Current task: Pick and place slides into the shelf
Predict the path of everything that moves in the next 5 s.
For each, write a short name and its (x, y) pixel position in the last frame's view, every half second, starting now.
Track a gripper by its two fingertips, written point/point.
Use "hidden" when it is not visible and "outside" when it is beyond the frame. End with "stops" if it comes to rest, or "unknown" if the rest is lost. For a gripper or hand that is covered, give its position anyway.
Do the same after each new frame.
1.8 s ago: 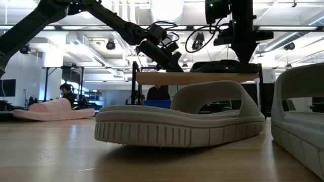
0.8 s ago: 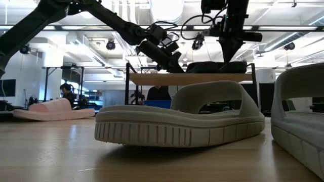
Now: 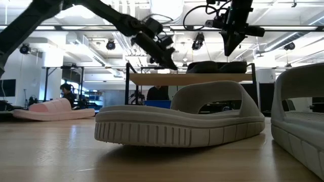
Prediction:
pink slide sandal: (54, 111) (54, 111) (54, 111) (54, 111) (53, 111) (52, 111) (50, 111) (46, 110) (43, 106) (43, 105) (72, 92)
robot's left gripper: (176, 68)/(176, 68) (120, 61)/(120, 61) (81, 64)/(83, 64) (66, 81)/(61, 80) (71, 96)/(63, 95) (68, 105)/(62, 103) (61, 102)/(56, 96) (49, 99)/(47, 89) (39, 100)/(36, 93) (33, 96)/(33, 96) (65, 83)/(65, 83)
robot's right gripper: (226, 57)/(226, 57) (226, 56)/(226, 56) (196, 49)/(196, 49) (183, 59)/(183, 59) stops

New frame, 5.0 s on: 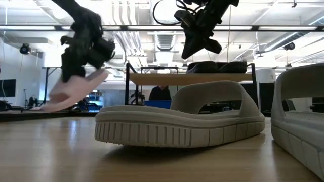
pink slide sandal: (72, 92) (118, 42) (112, 14) (111, 3) (107, 2) (100, 12) (86, 55) (62, 100) (51, 114) (57, 114) (72, 112)
robot's left gripper: (65, 83)/(65, 83) (114, 37)/(114, 37) outside outside outside outside (74, 41)/(74, 40) (59, 48)/(55, 31) outside (1, 87)/outside (62, 101)/(62, 101)
robot's right gripper: (183, 58)/(183, 58) (183, 59)/(183, 59) (183, 59)/(183, 59) (181, 56)/(181, 56) (182, 43)/(182, 43) (187, 23)/(187, 23) (197, 5)/(197, 5) (193, 11)/(193, 11) (160, 11)/(160, 11) (123, 34)/(123, 34) (114, 42)/(114, 42)

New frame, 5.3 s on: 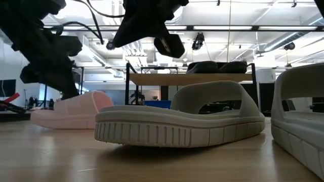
pink slide sandal: (84, 111) (99, 110) (106, 111) (107, 112) (107, 112) (107, 112) (107, 112) (119, 102) (157, 39) (171, 39) (178, 60)
robot's left gripper: (75, 90)/(75, 90) (51, 114)/(51, 113) (91, 105)/(91, 105) (68, 56)/(68, 56) outside outside outside outside outside outside outside
robot's right gripper: (115, 45)/(115, 45) (117, 52)/(117, 52) (120, 56)/(120, 56) (115, 50)/(115, 50) (103, 70)/(106, 73) (94, 76)/(99, 74) (113, 108)/(115, 100) (122, 105)/(122, 105) (157, 33)/(157, 33) (185, 52)/(185, 52) (186, 65)/(186, 65)

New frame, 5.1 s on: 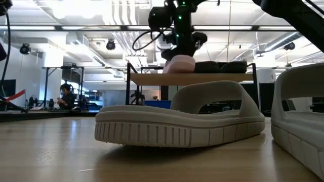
robot's left gripper: outside outside outside outside outside outside outside outside outside outside (102, 5)/(102, 5)
robot's right gripper: (186, 66)/(187, 66) (184, 71)/(189, 68) (174, 43)/(181, 45) (176, 0)/(187, 8) outside outside outside outside outside outside outside

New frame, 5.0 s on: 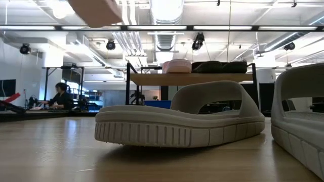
pink slide sandal: (93, 6) (136, 33) (146, 58) (148, 64) stops
robot's left gripper: (102, 5)/(102, 5) (139, 26)/(139, 26) (152, 61)/(152, 61) (151, 68)/(152, 68) (144, 59)/(147, 62) (120, 23)/(124, 19) (95, 23)/(98, 15) (94, 28)/(97, 19) (100, 35)/(102, 29) (96, 52)/(94, 49) (87, 41)/(84, 36)
robot's right gripper: outside outside outside outside outside (175, 37)/(178, 38) (160, 66)/(160, 66) (161, 53)/(161, 53) (203, 32)/(204, 32) (244, 21)/(250, 27) (221, 92)/(235, 84)

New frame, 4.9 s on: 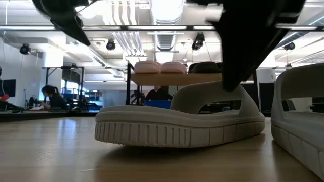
gray slide sandal: (182, 118) (191, 108) (188, 110) (186, 111) (186, 112) (189, 113) (184, 113) stops
gray slide sandal: (306, 120) (306, 120) (306, 120) (306, 120) (306, 120) (306, 120) (306, 120) (306, 120) (306, 120) (303, 113) (296, 94)
robot's left gripper: (90, 42)/(87, 37) (79, 48)/(76, 43) (77, 53)/(75, 49) (78, 54)/(76, 49) (79, 57)/(77, 53) (81, 56)/(79, 52) (83, 55)/(81, 51) (82, 55)/(81, 50) (82, 56)/(80, 52) stops
robot's right gripper: (229, 90)/(241, 82) (214, 116)/(225, 106) (188, 87)/(188, 86) (194, 102)/(195, 96) (185, 102)/(188, 92) (193, 109)/(197, 101) (189, 80)/(192, 75) outside/(277, 9) outside outside outside

